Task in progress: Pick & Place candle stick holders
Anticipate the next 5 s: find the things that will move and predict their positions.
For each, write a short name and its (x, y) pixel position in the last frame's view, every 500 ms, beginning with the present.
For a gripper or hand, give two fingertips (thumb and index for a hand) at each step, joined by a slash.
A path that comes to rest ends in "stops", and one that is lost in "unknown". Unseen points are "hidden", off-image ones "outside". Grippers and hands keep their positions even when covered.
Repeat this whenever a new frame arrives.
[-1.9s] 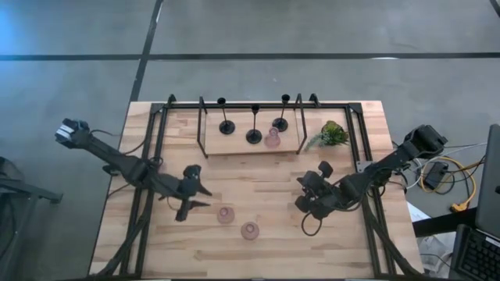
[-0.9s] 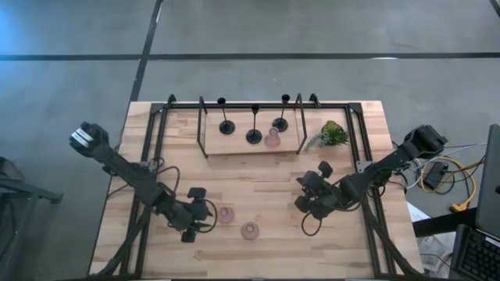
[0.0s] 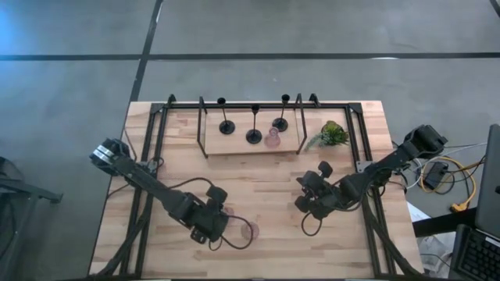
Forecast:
pink glass candle holder: (226, 215) hidden hidden hidden (237, 151) (237, 148) (237, 144) stops
robot's left gripper: (222, 213)/(219, 221) (224, 213)/(222, 219) (223, 212)/(223, 213) (231, 182)/(231, 183) (235, 147)/(235, 148) (235, 141)/(235, 141) (235, 138)/(235, 138) stops

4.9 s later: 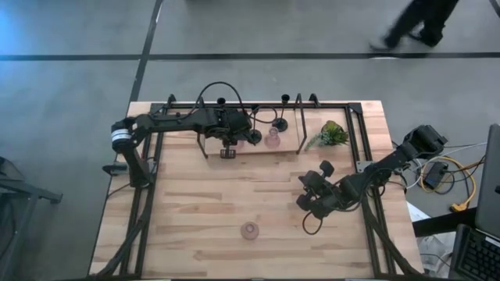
robot's left gripper: (235, 135)/(235, 137) (235, 135)/(235, 137) (236, 133)/(235, 139) (235, 129)/(235, 136) (233, 126)/(233, 134) (229, 144)/(229, 152) (216, 160)/(217, 168) (207, 164)/(209, 171) (203, 164)/(205, 171) stops
robot's right gripper: (299, 178)/(299, 178) (299, 178)/(299, 178) (299, 178)/(299, 178) (299, 178)/(299, 178) (299, 178)/(299, 178) (297, 179)/(297, 179) (275, 189)/(275, 189) (265, 199)/(266, 194) (252, 214)/(252, 204) (249, 224)/(249, 217) (251, 225)/(251, 218)

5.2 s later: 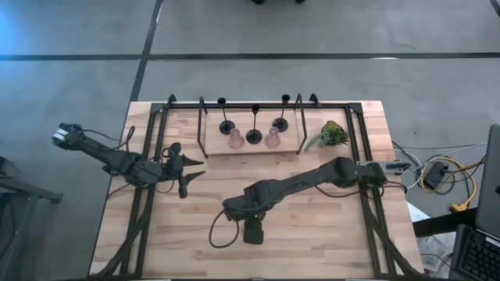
pink glass candle holder: hidden hidden hidden (265, 135) (263, 83) (260, 79) (257, 87) (255, 94) (256, 100) (256, 105) (253, 110)
human hand: outside outside outside outside outside outside outside outside outside (301, 277)/(302, 269) (292, 277)/(289, 268)
robot's right gripper: (250, 227)/(251, 221) (254, 226)/(254, 225) (269, 202)/(269, 201) (274, 132)/(274, 131) (273, 76)/(273, 75) (269, 73)/(269, 72) (265, 81)/(265, 80) (260, 92)/(260, 91) (260, 97)/(259, 96) (261, 102)/(261, 101) (258, 106)/(258, 106)

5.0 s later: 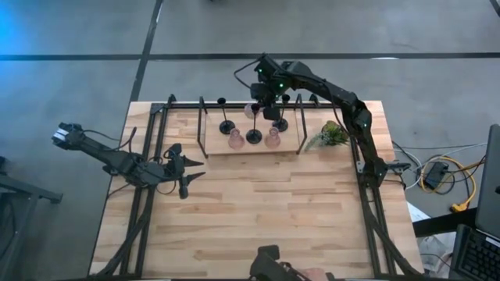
human hand: (292, 277)/(289, 268) (289, 276)/(286, 265) (290, 276)/(287, 265) (294, 275)/(291, 264) (292, 275)/(289, 264) (290, 274)/(283, 261) (287, 275)/(278, 260) stops

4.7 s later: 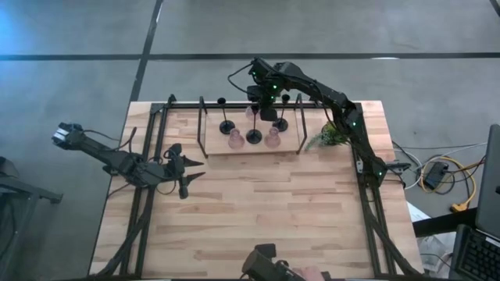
robot's right gripper: (258, 109)/(258, 108) (255, 110)/(255, 109) (257, 111)/(257, 110) (258, 113)/(258, 112) (257, 112)/(257, 112) (257, 113)/(257, 111) (257, 112)/(257, 108) (255, 111)/(254, 106) (254, 111)/(254, 105) (255, 106)/(254, 100) (261, 91)/(261, 85)

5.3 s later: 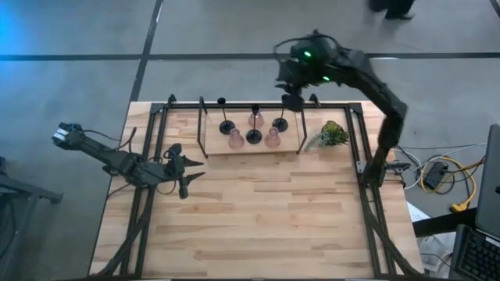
robot's left gripper: (203, 164)/(205, 171) (203, 164)/(205, 171) (203, 164)/(205, 171) (203, 164)/(205, 171) (203, 164)/(205, 172) (203, 164)/(205, 172) (203, 164)/(205, 172) (203, 164)/(205, 172) (203, 164)/(205, 172) (197, 156)/(199, 164) (194, 167)/(194, 175)
robot's right gripper: (274, 86)/(275, 82) (286, 141)/(286, 141) (273, 176)/(273, 176) (289, 174)/(289, 174) (303, 169)/(303, 169) (308, 164)/(308, 164) (311, 162)/(311, 162) stops

